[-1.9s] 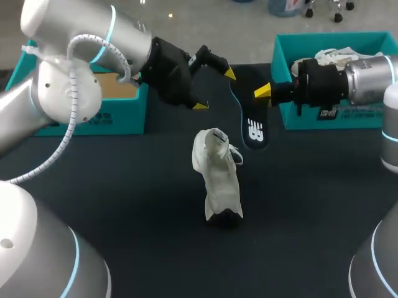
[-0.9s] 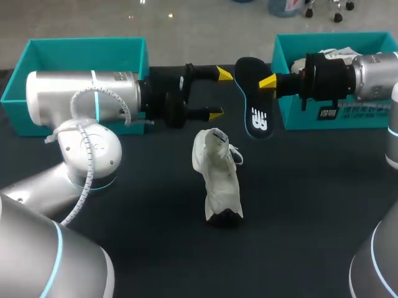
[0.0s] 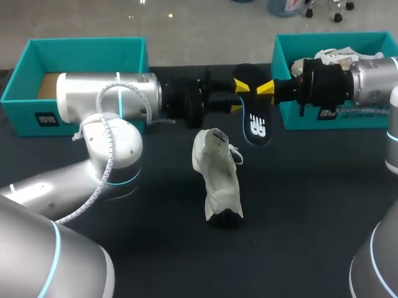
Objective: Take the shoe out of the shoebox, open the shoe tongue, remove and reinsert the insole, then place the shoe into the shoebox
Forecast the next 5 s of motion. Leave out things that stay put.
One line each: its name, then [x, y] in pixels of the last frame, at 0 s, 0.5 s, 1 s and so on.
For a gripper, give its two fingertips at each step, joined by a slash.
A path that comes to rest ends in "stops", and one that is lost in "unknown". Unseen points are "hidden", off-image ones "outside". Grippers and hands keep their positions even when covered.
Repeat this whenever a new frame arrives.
black and blue insole: [254, 102] [254, 105] [255, 108] [250, 113] [244, 114] [244, 114] [244, 114] [244, 114] [246, 114] [241, 118] [229, 137]
left gripper: [250, 91]/[244, 106] [254, 94]/[249, 104] [255, 96]/[250, 104] [250, 100]/[246, 108] [245, 101]/[241, 109] [245, 101]/[241, 109] [245, 101]/[241, 109] [245, 101]/[241, 109] [247, 101]/[244, 109] [242, 108]/[239, 114] [229, 127]/[227, 132]
right gripper: [257, 92]/[260, 101] [256, 93]/[259, 102] [258, 92]/[261, 106] [272, 87]/[275, 115] [286, 90]/[293, 122] [306, 103]/[315, 132] [325, 115]/[335, 142] [336, 121]/[347, 149] stops

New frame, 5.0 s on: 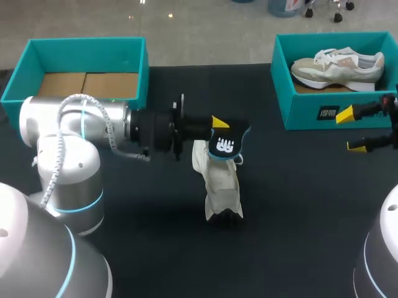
black and blue insole: [229, 137] [218, 153] [211, 169] [209, 176] [209, 175] [211, 174] [215, 175] [219, 176] stops
left gripper: [229, 127]/[227, 132] [220, 147]/[218, 151] [215, 163]/[213, 168] [213, 171]/[211, 176] [212, 171]/[210, 176] [214, 170]/[212, 175] [216, 171]/[216, 177] [219, 172]/[219, 178] [221, 172]/[221, 178] stops

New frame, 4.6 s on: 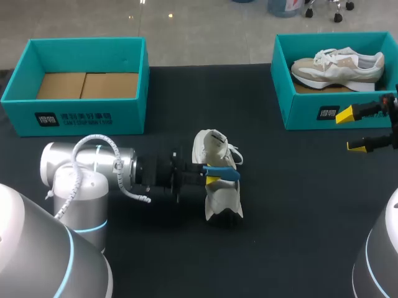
left gripper: [221, 172]/[220, 178] [222, 169]/[220, 178] [223, 165]/[221, 179] [223, 164]/[221, 179] [222, 170]/[221, 176] [224, 167]/[223, 176] [225, 169]/[223, 179] [224, 170]/[224, 177] [227, 168]/[226, 179] [225, 169]/[224, 177] [223, 170]/[222, 177]

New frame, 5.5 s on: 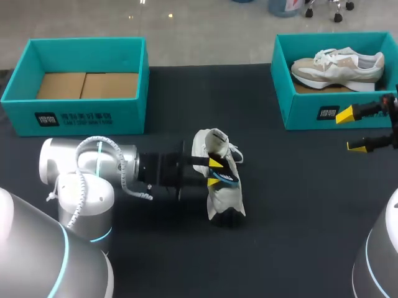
left gripper: [223, 166]/[221, 180] [223, 174]/[221, 178] [225, 167]/[223, 181] [220, 178]/[220, 181] [223, 174]/[222, 183] [220, 174]/[220, 180] [223, 173]/[221, 186] [218, 164]/[214, 179] [208, 163]/[206, 167] [211, 163]/[208, 165] [214, 165]/[211, 167]

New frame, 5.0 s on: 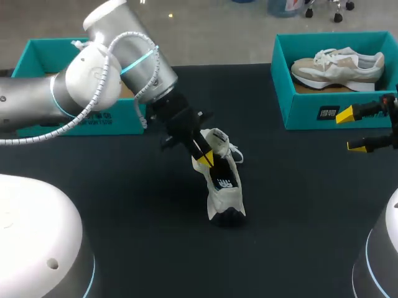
left gripper: [214, 165]/[211, 167] [220, 171]/[217, 172] [222, 179]/[219, 180] [227, 185]/[224, 186] [232, 186]/[229, 187] [233, 191]/[229, 192] [231, 194]/[227, 195] [229, 194]/[225, 195] [230, 194]/[226, 196] [230, 196]/[226, 198] [226, 188]/[223, 189]

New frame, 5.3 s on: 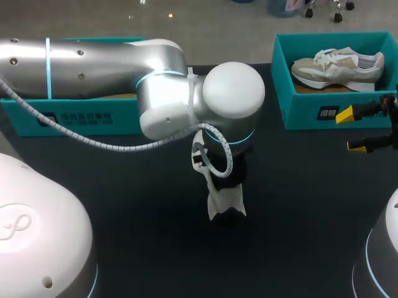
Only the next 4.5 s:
left gripper: [224, 182]/[220, 183] [219, 176]/[215, 177] [216, 173]/[212, 174] [216, 166]/[212, 166] [216, 150]/[213, 150] [217, 145]/[213, 146] [218, 150]/[214, 150] [219, 156]/[215, 156] [220, 162]/[216, 161] [221, 164]/[218, 163]

